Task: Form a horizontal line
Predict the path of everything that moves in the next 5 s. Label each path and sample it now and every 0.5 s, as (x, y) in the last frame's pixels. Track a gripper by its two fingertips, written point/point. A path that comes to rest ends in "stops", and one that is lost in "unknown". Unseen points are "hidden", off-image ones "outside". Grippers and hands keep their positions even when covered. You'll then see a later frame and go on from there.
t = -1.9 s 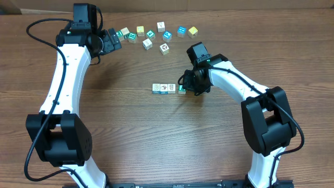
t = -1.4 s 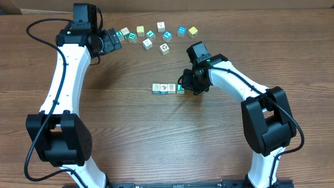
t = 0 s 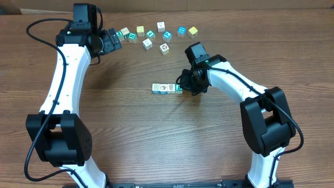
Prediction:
robot's right gripper: (185, 88)/(185, 88) (187, 86)/(187, 86) (182, 75)/(182, 75) (179, 77)/(179, 77) (179, 80)/(179, 80) (180, 82)/(180, 82) (180, 82)/(180, 82) (178, 82)/(178, 82) (184, 75)/(184, 75) (199, 69)/(209, 72) (204, 68)/(226, 75)

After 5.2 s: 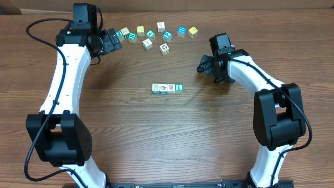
robot's right gripper: (204, 68)/(226, 75) (204, 68)/(226, 75) (204, 68)/(225, 75) (204, 68)/(225, 75) (212, 41)/(236, 50) (228, 28)/(255, 38) (233, 27)/(261, 38) (250, 29)/(280, 43) (261, 46)/(293, 61) (256, 53)/(291, 56) (255, 80)/(289, 80)

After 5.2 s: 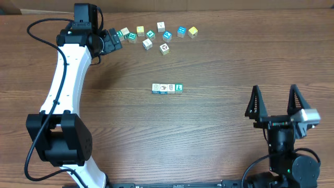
robot's right gripper: (256, 87)/(290, 85) (247, 99)/(277, 96) (233, 105)/(260, 102) stops

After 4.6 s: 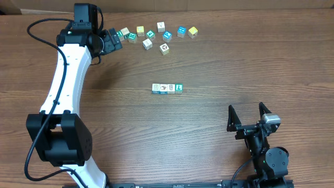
robot's left gripper: (93, 52)/(116, 42) (93, 52)/(116, 42) (92, 60)/(116, 51) (83, 55)/(109, 46) (85, 70)/(111, 63) (89, 89)/(114, 83) (92, 108)/(116, 103) (91, 115)/(115, 110) (83, 113)/(109, 108) stops

